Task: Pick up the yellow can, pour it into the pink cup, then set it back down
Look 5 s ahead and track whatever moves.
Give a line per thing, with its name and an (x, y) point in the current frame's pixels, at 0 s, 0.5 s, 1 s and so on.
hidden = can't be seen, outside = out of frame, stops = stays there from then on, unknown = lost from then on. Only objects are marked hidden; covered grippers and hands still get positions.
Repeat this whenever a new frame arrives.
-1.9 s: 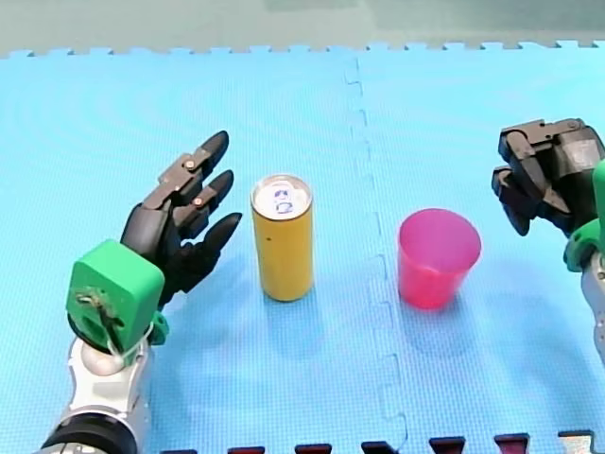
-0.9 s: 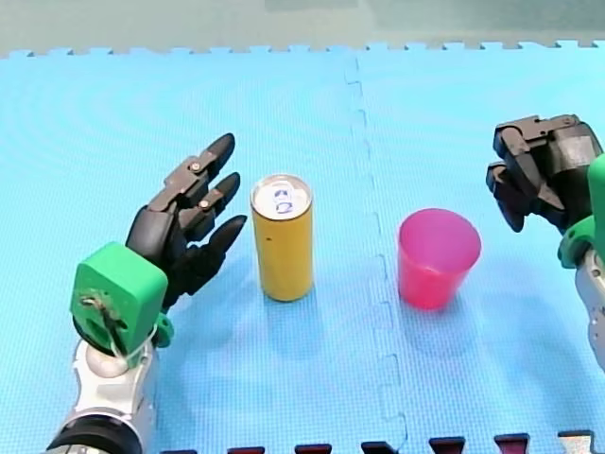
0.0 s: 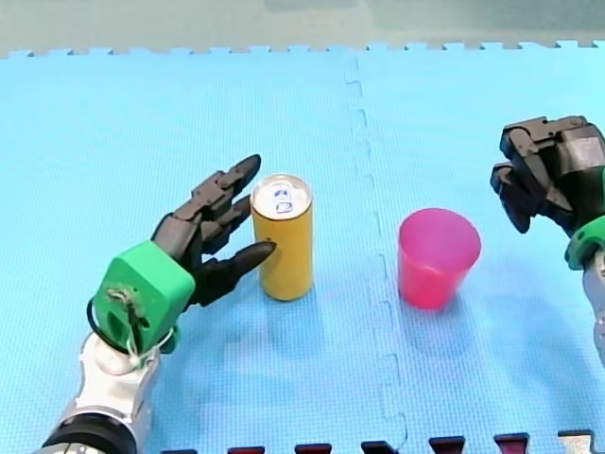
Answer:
robot's left hand: (265, 215) (262, 213) (266, 218) (277, 217) (285, 211) (286, 213) (285, 226) (289, 227) (294, 221) (283, 213) (276, 214)
robot's right hand: (492, 174) (495, 175) (505, 172) (509, 172) (510, 171) (513, 172) (520, 170) (523, 170) stops

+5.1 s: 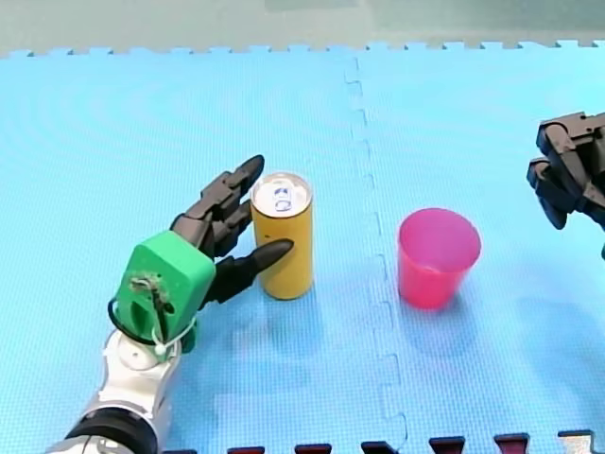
robot's left hand: (275, 215) (289, 217) (280, 215) (274, 214) (279, 216) (295, 228) (303, 229) (297, 224) (286, 219) (291, 222) (296, 222)

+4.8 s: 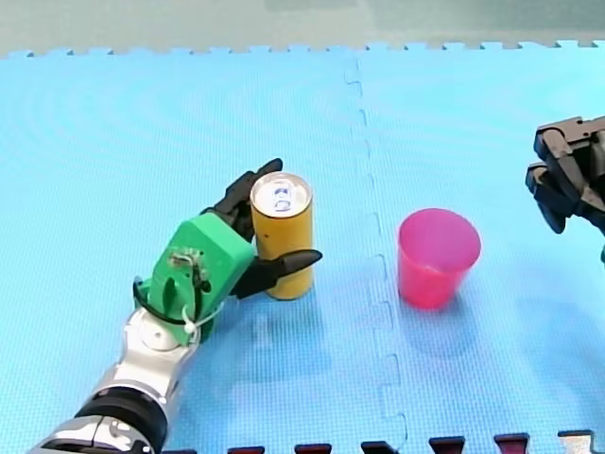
yellow can: (284, 236) (284, 235) (283, 232) (280, 227) (278, 228) (274, 211) (274, 193) (279, 184) (291, 176) (310, 172) (326, 170)
robot's left hand: (296, 222) (296, 223) (298, 222) (300, 231) (296, 231) (294, 213) (294, 196) (296, 190) (309, 180) (324, 173) (343, 179)
robot's right hand: (525, 176) (524, 178) (523, 180) (523, 180) (523, 181) (522, 180) (516, 181) (512, 181) (510, 182) (506, 183) (504, 183)

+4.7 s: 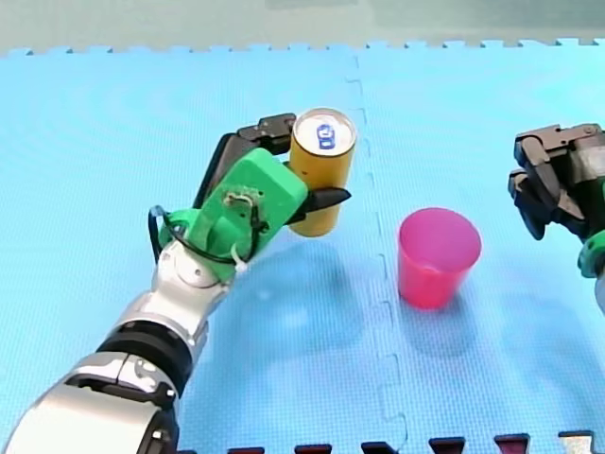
yellow can: (320, 171) (330, 170) (340, 169) (350, 165) (359, 152) (369, 146) (381, 144) (386, 148) (378, 147) (373, 145) (376, 138)
robot's left hand: (334, 177) (345, 179) (350, 177) (360, 176) (372, 161) (384, 155) (395, 154) (399, 160) (388, 157) (379, 157) (385, 153)
robot's right hand: (504, 183) (503, 182) (501, 180) (504, 178) (513, 175) (519, 173) (519, 174) (519, 174) (522, 173) stops

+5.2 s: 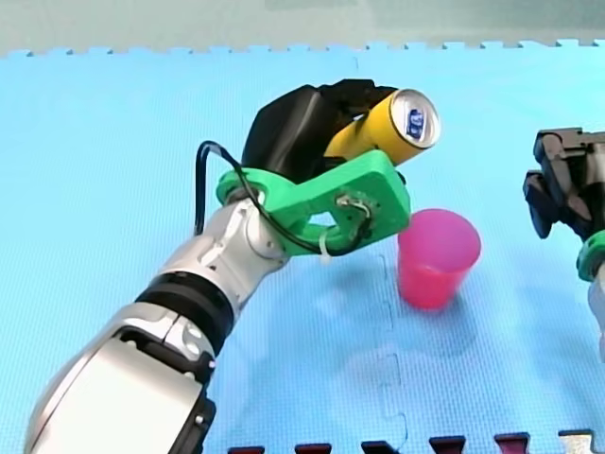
yellow can: (379, 138) (385, 139) (391, 141) (384, 150) (373, 159) (369, 162) (369, 161) (368, 159) (368, 160) (368, 158) (368, 155)
robot's left hand: (386, 152) (394, 153) (396, 159) (383, 166) (369, 169) (366, 170) (367, 167) (363, 170) (361, 172) (360, 168) (361, 166)
robot's right hand: (520, 173) (538, 163) (536, 165) stops

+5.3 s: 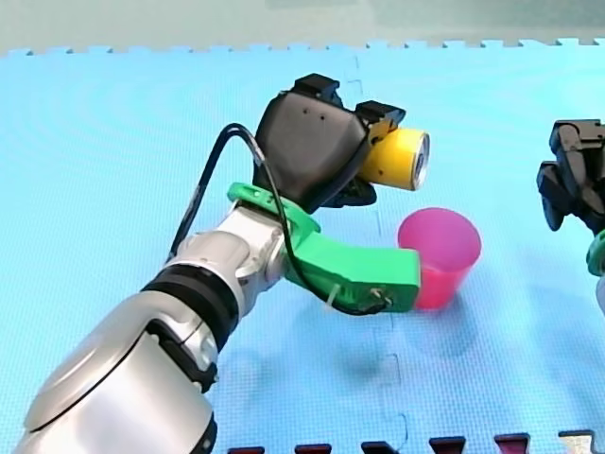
yellow can: (367, 152) (363, 139) (338, 142) (311, 143) (290, 148) (276, 158) (258, 170) (254, 174) (261, 180) (268, 188) (276, 197)
robot's left hand: (360, 161) (361, 148) (337, 154) (313, 151) (300, 153) (292, 157) (273, 167) (270, 170) (281, 190) (286, 195) (291, 197)

